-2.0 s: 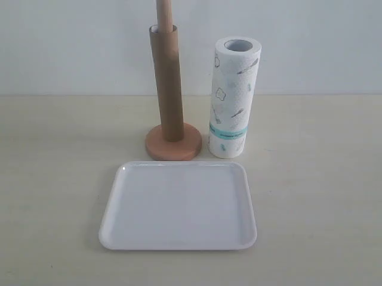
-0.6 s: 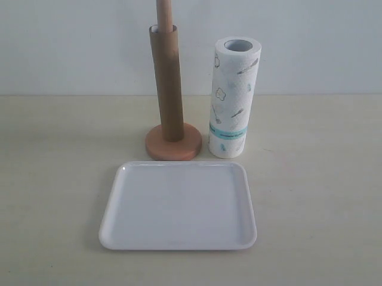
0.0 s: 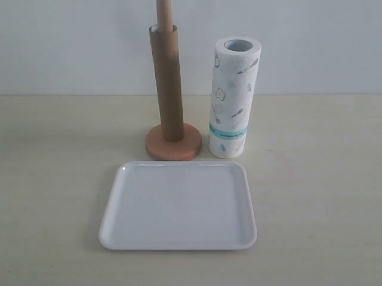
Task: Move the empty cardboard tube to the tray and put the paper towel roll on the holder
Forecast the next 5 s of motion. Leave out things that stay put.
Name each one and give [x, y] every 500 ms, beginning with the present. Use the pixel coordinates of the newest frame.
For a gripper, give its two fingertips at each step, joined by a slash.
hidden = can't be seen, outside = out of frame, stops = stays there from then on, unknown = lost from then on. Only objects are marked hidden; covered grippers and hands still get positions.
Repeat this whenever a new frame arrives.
brown cardboard tube: [168, 83] [168, 83] [168, 83] [168, 83] [168, 83] [168, 83] [168, 83] [168, 83] [168, 84] [169, 81] [166, 60]
robot's left gripper: outside outside outside outside [30, 27]/[32, 28] [89, 77]/[99, 79] [132, 71]/[155, 76] [144, 73]/[169, 75] [160, 56]/[187, 63] [169, 56]/[186, 61] [163, 21]/[183, 26]

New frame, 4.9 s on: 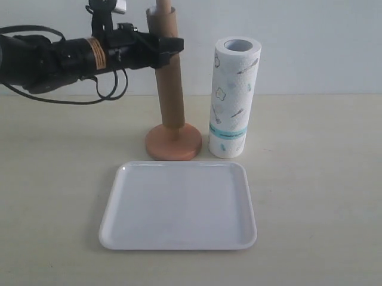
brown cardboard tube: [167, 68] [162, 27] [159, 3] hidden [42, 63] hidden hidden [43, 132] [114, 159] [151, 187] [153, 201]
robot's left gripper: [165, 39]/[184, 44] outside outside outside outside [11, 63]/[45, 80] outside [28, 90]/[47, 124] [180, 143]/[183, 174] [187, 173]/[193, 201] [196, 166]/[208, 203]

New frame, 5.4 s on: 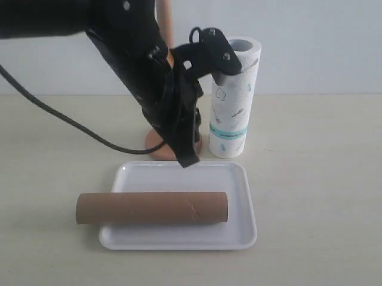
robot's left gripper: [192, 133]/[194, 140] [129, 101]/[130, 104] [27, 55]/[28, 59] outside outside outside outside outside outside outside outside

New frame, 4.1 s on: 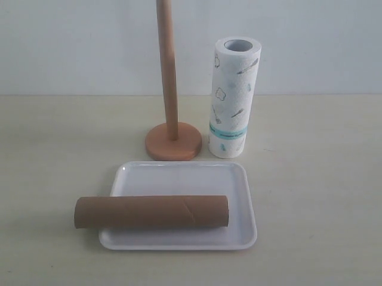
robot's right gripper: outside outside outside outside outside outside [287, 135]/[336, 118] [249, 82]/[293, 50] [228, 115]/[266, 91] [198, 85]/[234, 61] [207, 80]/[234, 69]

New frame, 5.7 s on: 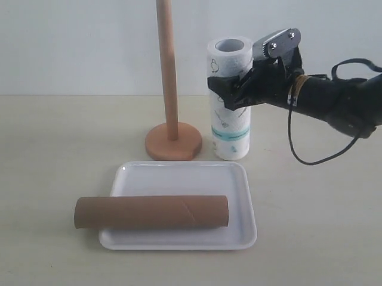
printed white paper towel roll: [230, 98] hidden hidden hidden [164, 1] hidden [155, 15] [155, 39] [157, 40] [170, 50] [173, 70]
robot's right gripper: [209, 80]/[236, 65] outside outside outside outside outside outside outside outside outside [151, 42]/[187, 35]

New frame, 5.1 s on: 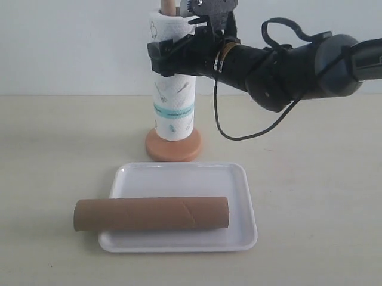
printed white paper towel roll: [173, 75] [179, 88] [174, 87] stops
robot's right gripper: [150, 48]/[186, 40] [157, 63]/[192, 57] [158, 65]/[205, 57] [159, 80]/[210, 71] [209, 111]/[266, 91] [301, 117]/[305, 116] [305, 111]/[307, 110] outside outside outside outside

